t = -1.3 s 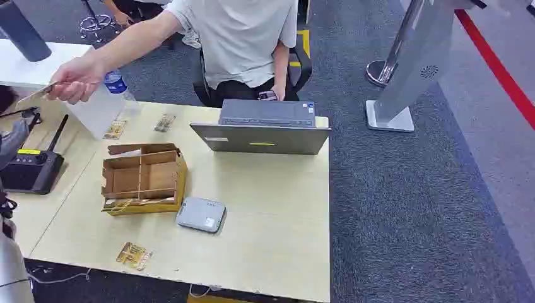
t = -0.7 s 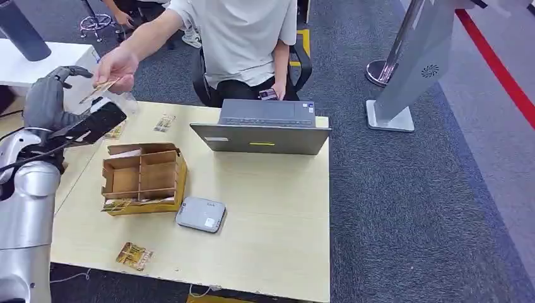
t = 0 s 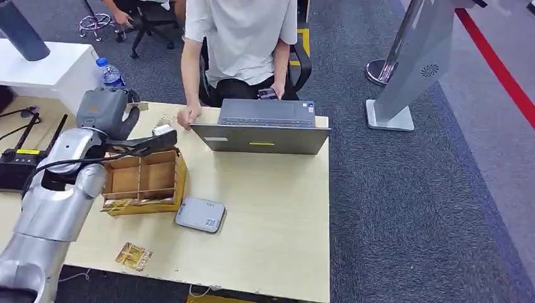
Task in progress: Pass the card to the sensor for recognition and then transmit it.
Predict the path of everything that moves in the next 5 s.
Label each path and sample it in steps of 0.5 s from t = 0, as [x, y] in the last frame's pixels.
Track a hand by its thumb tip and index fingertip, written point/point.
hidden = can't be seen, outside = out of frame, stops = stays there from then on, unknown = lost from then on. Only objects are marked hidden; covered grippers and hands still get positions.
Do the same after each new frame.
gold printed card: [137, 106] [159, 139] hidden [200, 193] [193, 164] [186, 135] [187, 118] [196, 119] [201, 120] stops
robot hand: [136, 109]/[136, 97] [173, 160]/[177, 148] [194, 191]/[200, 181] [194, 193]/[199, 176] [174, 159]/[175, 125] [154, 124]/[151, 74] [138, 147]/[139, 91] [126, 216]/[131, 167] [126, 218]/[124, 171] [151, 218]/[152, 172] [155, 217]/[157, 172]
human hand on the left: [191, 122]/[187, 129] [191, 121]/[188, 130] [191, 121]/[188, 131] [190, 120]/[186, 129] [185, 118]/[179, 125] [180, 116]/[173, 121] [181, 117]/[175, 121] [189, 121]/[187, 127] [193, 123]/[191, 132] [191, 119]/[188, 126] [190, 118]/[187, 126]

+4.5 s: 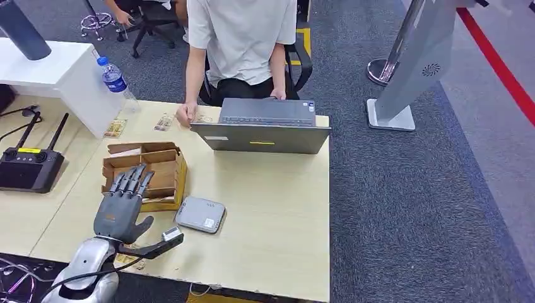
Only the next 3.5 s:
gold printed card: hidden hidden hidden hidden [134, 151] [122, 120] [121, 156] [120, 192]
robot hand: [151, 218]/[152, 172] [155, 217]/[157, 172] [153, 211]/[156, 188] [152, 203]/[153, 193] [135, 154]/[137, 144] [119, 110]/[121, 100] outside outside
human hand on the left: [191, 119]/[188, 126] [190, 118]/[187, 126] [190, 118]/[187, 126] [190, 118]/[187, 126] [153, 100]/[159, 127] [120, 100]/[131, 139] [131, 144]/[133, 165] [143, 189]/[135, 191]

